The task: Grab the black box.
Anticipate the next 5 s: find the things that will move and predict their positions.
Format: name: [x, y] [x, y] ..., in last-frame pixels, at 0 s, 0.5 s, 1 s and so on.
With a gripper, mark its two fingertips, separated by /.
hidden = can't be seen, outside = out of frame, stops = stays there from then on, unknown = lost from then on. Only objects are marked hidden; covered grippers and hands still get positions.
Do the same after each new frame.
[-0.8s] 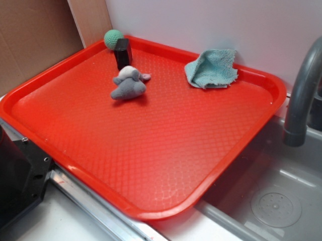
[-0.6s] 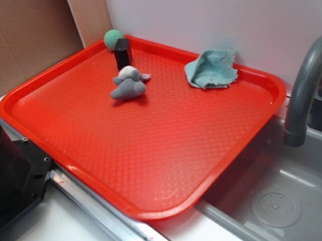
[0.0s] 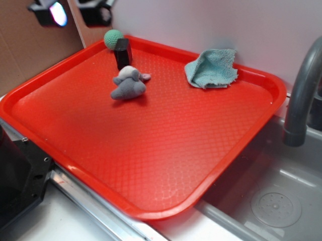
black box: [123, 54] [123, 54] [123, 54] [123, 54] [125, 53] [128, 48] [130, 46] stops
robot's right gripper: [64, 25]/[100, 25] [76, 43]/[113, 37] [76, 43]/[112, 37] [77, 47]/[113, 42] [91, 52]/[124, 50] [101, 51]/[132, 48] [104, 54]/[136, 52] [107, 52]/[139, 47] [111, 47]/[143, 41] [115, 45]/[146, 36] [113, 49]/[142, 39]

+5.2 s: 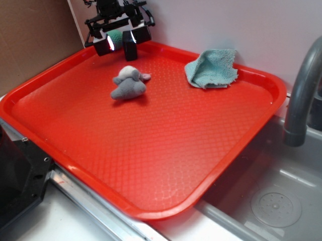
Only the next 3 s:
black box: [130, 46] [124, 46] [121, 46] [121, 44] [119, 39] [117, 32] [115, 29]
robot's right gripper: [113, 52]/[142, 42] [111, 58]/[140, 50] [112, 61]/[140, 54] [122, 57]/[140, 52] [122, 57]/[139, 52] [119, 63]/[137, 60] [113, 21]/[133, 21]

